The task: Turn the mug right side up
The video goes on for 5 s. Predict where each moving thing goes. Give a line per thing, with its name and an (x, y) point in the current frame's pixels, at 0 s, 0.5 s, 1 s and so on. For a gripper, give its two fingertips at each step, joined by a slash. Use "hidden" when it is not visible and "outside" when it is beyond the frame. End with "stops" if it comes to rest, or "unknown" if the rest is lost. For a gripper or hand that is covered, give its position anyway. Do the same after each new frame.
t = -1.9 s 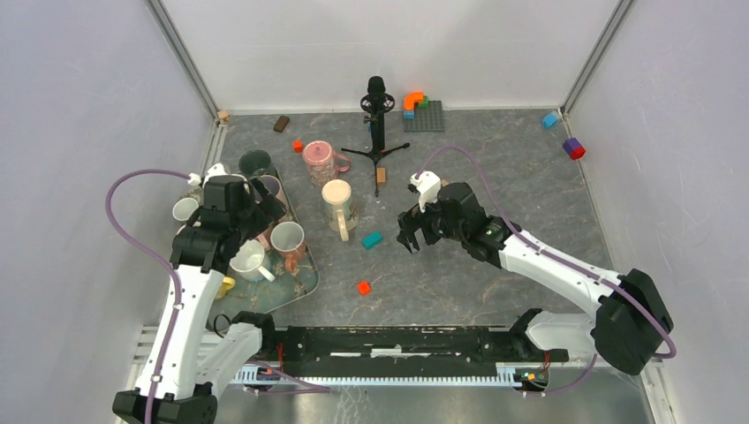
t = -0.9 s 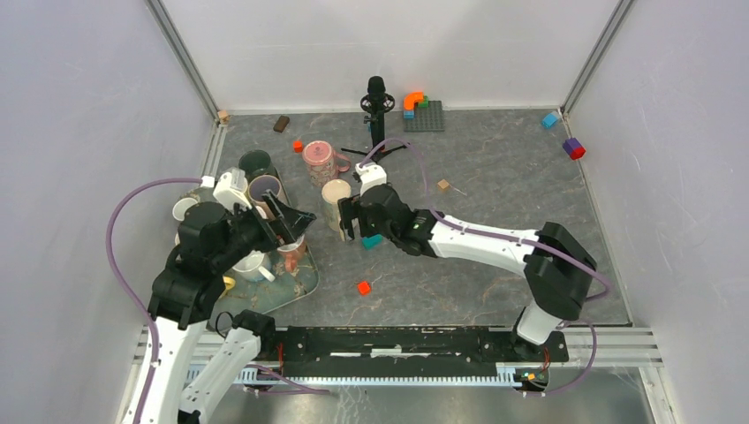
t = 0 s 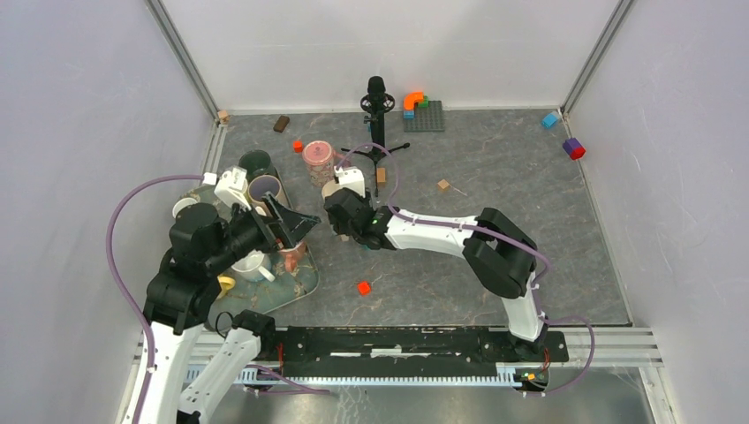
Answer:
tall cream patterned mug: (339, 206) (340, 204) (342, 202) (341, 201) (339, 200) (337, 199) (337, 199) (337, 199) (338, 194) (339, 171) (334, 153)
robot's left gripper: (295, 222)/(318, 217) (296, 225)/(319, 221) (295, 226)/(320, 220) (298, 224)/(323, 216) (299, 225)/(324, 217) (299, 226)/(324, 218) (299, 227)/(324, 219) (299, 228)/(324, 220) (297, 228)/(323, 219) (304, 228)/(327, 218) (325, 216)/(339, 204)
robot's right gripper: (337, 219)/(359, 214) (354, 214)/(369, 209) (347, 212)/(360, 203) (348, 213)/(358, 205) (348, 207)/(353, 203) (348, 208)/(354, 202) (346, 210)/(356, 201) (349, 207)/(353, 203) (351, 206)/(355, 202) (351, 181)/(356, 178) (340, 173)/(344, 172)

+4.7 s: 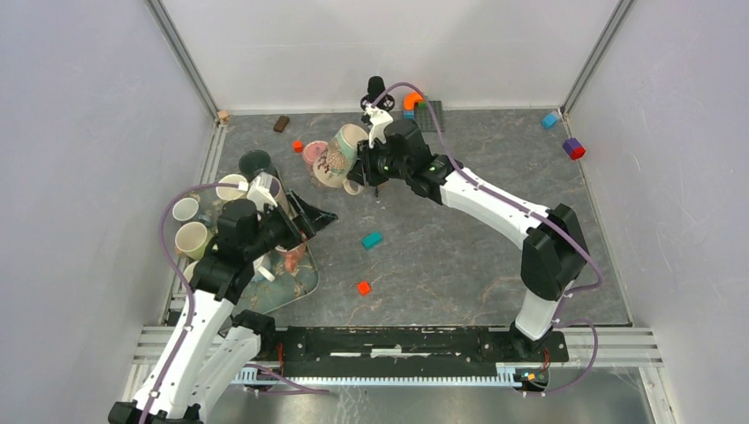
tall cream patterned mug: (339, 157) (330, 150) (329, 140) (328, 139) (328, 139) (327, 141) (326, 144) (324, 148) (314, 159) (292, 167) (272, 178)
robot's left gripper: (316, 228)/(335, 216) (329, 204)/(340, 191) (339, 187)/(343, 178) (344, 178)/(344, 174) (343, 174)/(342, 171) (344, 174)/(343, 172) (343, 174)/(343, 172) (339, 182)/(339, 180) (328, 191)/(331, 189) (310, 197)/(314, 194) (287, 215)/(292, 212)
robot's right gripper: (348, 175)/(353, 173) (337, 170)/(341, 170) (333, 162)/(336, 162) (330, 158)/(332, 159) (331, 160)/(332, 161) (329, 161)/(330, 162) (328, 162)/(329, 163) (328, 170)/(332, 171) (328, 177)/(339, 175) (340, 196)/(360, 186) (325, 246)/(348, 225)

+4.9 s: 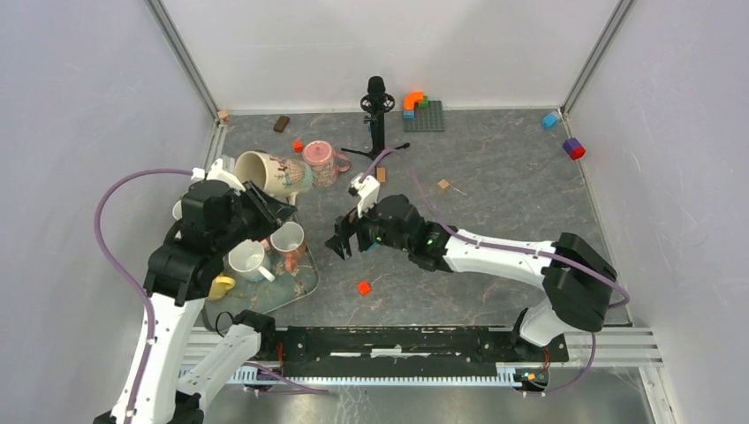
tall cream patterned mug: (274, 175) (269, 208) (268, 239) (252, 255) (239, 263) (238, 262) (238, 260) (238, 257) (239, 256) (243, 252) (252, 243)
small salmon mug: (289, 242) (289, 242) (289, 242) (288, 242) (287, 242) (282, 239) (276, 234) (271, 229) (268, 226) stops
pale pink mug with white interior: hidden hidden hidden hidden (254, 225) (251, 224) (246, 223) (241, 222) stops
robot's left gripper: (289, 211)/(294, 208) (272, 238)/(277, 234) (264, 266)/(270, 262) (244, 269)/(250, 265) (231, 271)/(236, 266) (231, 268)/(236, 264) (231, 266)/(237, 261) (232, 263)/(238, 258) (232, 262)/(238, 258) (237, 261)/(242, 256) (248, 251)/(253, 247)
robot's right gripper: (327, 241)/(349, 220) (318, 269)/(338, 244) (309, 266)/(328, 242) (300, 260)/(316, 240) (294, 257)/(308, 240) (289, 254)/(300, 238) (284, 251)/(295, 235) (279, 244)/(290, 228) (276, 242)/(287, 226) (281, 245)/(293, 227) (297, 249)/(311, 230)

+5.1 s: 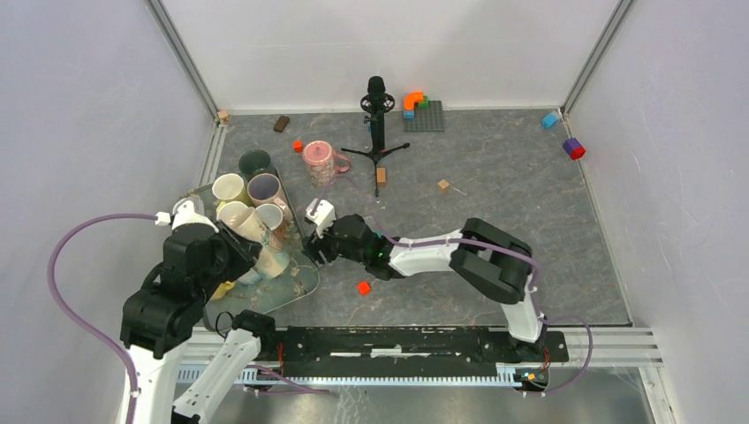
tall cream patterned mug: (254, 240) (272, 238) (277, 239) (281, 240) (286, 246) stops
robot's left gripper: (253, 248)/(258, 244) (267, 241)/(272, 237) (273, 244)/(278, 240) (282, 245)/(287, 242) (286, 250)/(292, 248) (290, 257)/(296, 255) (292, 260)/(297, 257) (296, 263)/(302, 261) (299, 265)/(305, 262) (302, 265)/(308, 262) (308, 264)/(313, 261)
robot's right gripper: (304, 249)/(318, 229) (334, 247)/(347, 236) (315, 266)/(322, 259) (303, 273)/(307, 271) (301, 275)/(304, 274) (301, 281)/(303, 280) stops

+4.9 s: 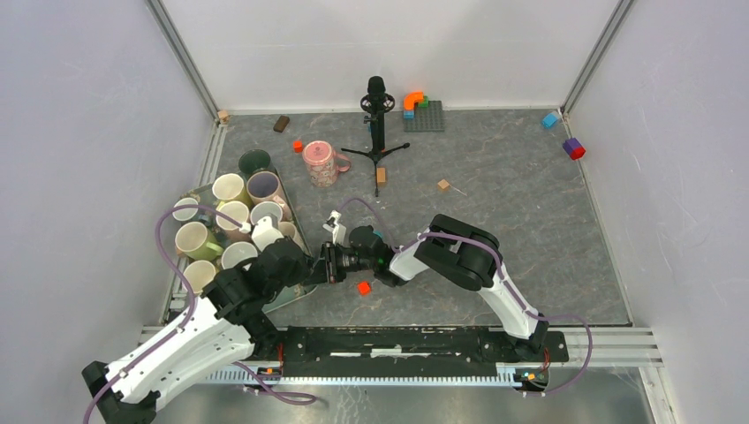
robot's left gripper: (307, 264)/(312, 261) (310, 263)/(316, 261) (313, 262)/(318, 259) (314, 262)/(319, 259) (314, 268)/(321, 263) (312, 274)/(322, 268) (305, 280)/(320, 270) (290, 277)/(305, 265) (283, 273)/(307, 257) (274, 252)/(306, 236) (273, 220)/(307, 208)
robot's right gripper: (304, 281)/(306, 281) (303, 279)/(305, 279) (301, 277)/(304, 276) (301, 276)/(304, 276) (303, 274)/(305, 274) (305, 274)/(308, 273) (303, 274)/(305, 273) (303, 274)/(306, 273) (306, 272)/(309, 270) (321, 262)/(327, 258) (328, 218)/(351, 206)

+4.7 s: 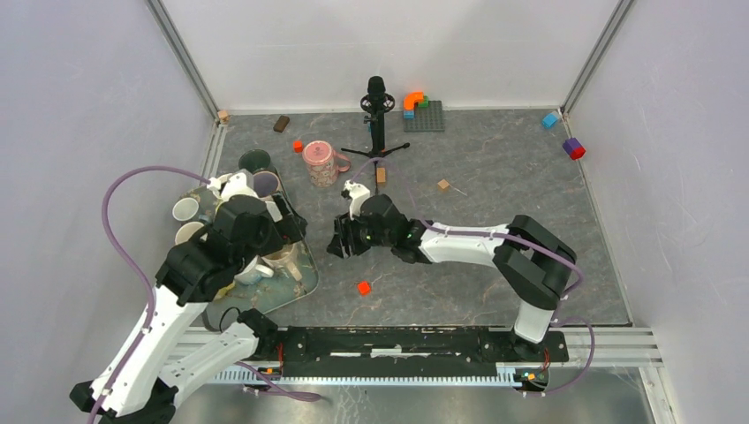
pink patterned mug: (322, 163) (322, 163) (321, 163) (320, 163) (319, 163) (316, 164) (315, 165) (315, 166) (314, 166) (310, 170) (309, 171)
robot's left gripper: (271, 235)/(304, 222) (274, 208)/(305, 193) (285, 197)/(313, 183) (284, 203)/(312, 189) (284, 203)/(312, 189) (284, 203)/(312, 189) (285, 203)/(312, 189) (285, 207)/(313, 193) (286, 207)/(314, 192) (286, 210)/(313, 196) (279, 218)/(307, 204)
robot's right gripper: (328, 248)/(342, 240) (323, 179)/(349, 164) (321, 163)/(341, 143) (313, 165)/(331, 144) (312, 167)/(328, 146) (315, 187)/(332, 167) (317, 174)/(335, 152) (319, 172)/(331, 150) (317, 182)/(329, 160) (311, 198)/(325, 177) (311, 180)/(328, 164)

